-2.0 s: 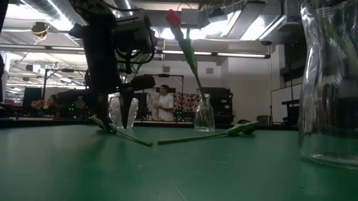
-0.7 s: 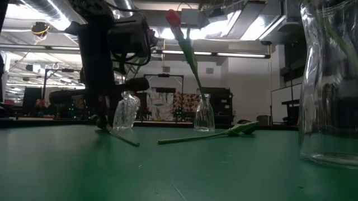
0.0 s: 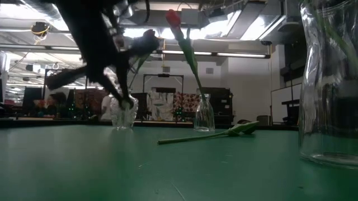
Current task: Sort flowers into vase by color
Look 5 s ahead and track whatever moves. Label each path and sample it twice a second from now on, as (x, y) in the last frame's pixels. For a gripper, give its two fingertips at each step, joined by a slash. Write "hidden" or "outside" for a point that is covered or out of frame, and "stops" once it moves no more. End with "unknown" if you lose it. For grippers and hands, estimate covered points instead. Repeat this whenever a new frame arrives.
artificial tulip with green stem: (121, 92) (140, 17) hidden hidden hidden hidden hidden hidden hidden hidden hidden
robot's left gripper: (127, 108)/(127, 108) (155, 35)/(155, 34) outside outside outside outside outside outside outside outside outside

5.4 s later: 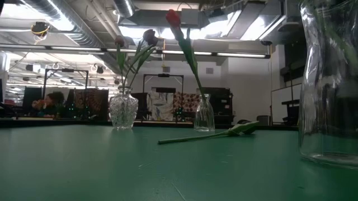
artificial tulip with green stem: hidden hidden hidden hidden hidden hidden (322, 14) (328, 29) (336, 47) (341, 59) (341, 59)
large clear glass vase: (332, 83) (332, 83) (332, 83) (330, 83) (320, 84) (331, 84) (334, 84) stops
robot's left gripper: outside outside outside outside outside outside outside outside outside outside (223, 26)/(242, 12)

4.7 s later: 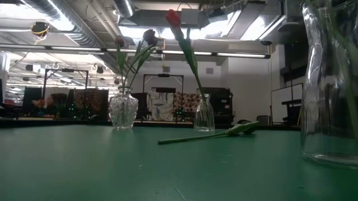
robot's left gripper: outside (185, 62)/(198, 58) (179, 58)/(181, 57) (216, 44)/(219, 42) (221, 60)/(221, 60) (138, 83)/(138, 83) (154, 107)/(154, 107) (252, 69)/(252, 69) (220, 20)/(220, 20) (203, 11)/(203, 11) (199, 3)/(199, 3)
robot's right gripper: outside/(305, 0) outside/(305, 0) outside/(308, 3) outside/(307, 4) outside/(307, 5) outside/(307, 6) outside/(309, 8) outside/(315, 9) outside/(317, 10) outside/(313, 11) outside/(323, 12)

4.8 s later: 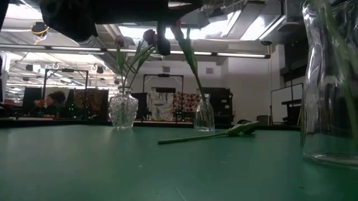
robot's left gripper: (200, 2)/(200, 2) outside (192, 7)/(192, 7) (192, 9)/(192, 9) (195, 5)/(195, 5) outside (227, 33)/(227, 31) (212, 59)/(221, 45) (206, 74)/(217, 66) (213, 99)/(225, 93) (213, 108)/(225, 104)
robot's right gripper: outside/(316, 11) outside/(337, 12) outside/(344, 12) outside/(344, 12) outside/(344, 12) outside/(334, 10) outside/(335, 10) outside/(342, 11) stops

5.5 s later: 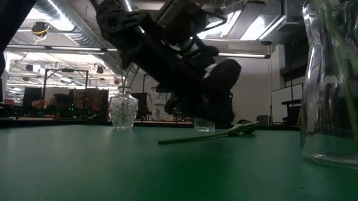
artificial tulip with green stem: (218, 133) (218, 133) (218, 132) (221, 113) (201, 49) hidden hidden hidden hidden hidden hidden
robot's left gripper: (220, 119)/(232, 116) (218, 131)/(230, 130) (220, 135)/(221, 135) (230, 115)/(230, 115) (218, 53)/(218, 53) outside outside outside outside outside outside
robot's right gripper: outside/(344, 13) outside/(347, 14) outside/(346, 14) outside/(346, 14) outside/(346, 14) outside/(338, 15) outside/(334, 5) outside outside outside outside

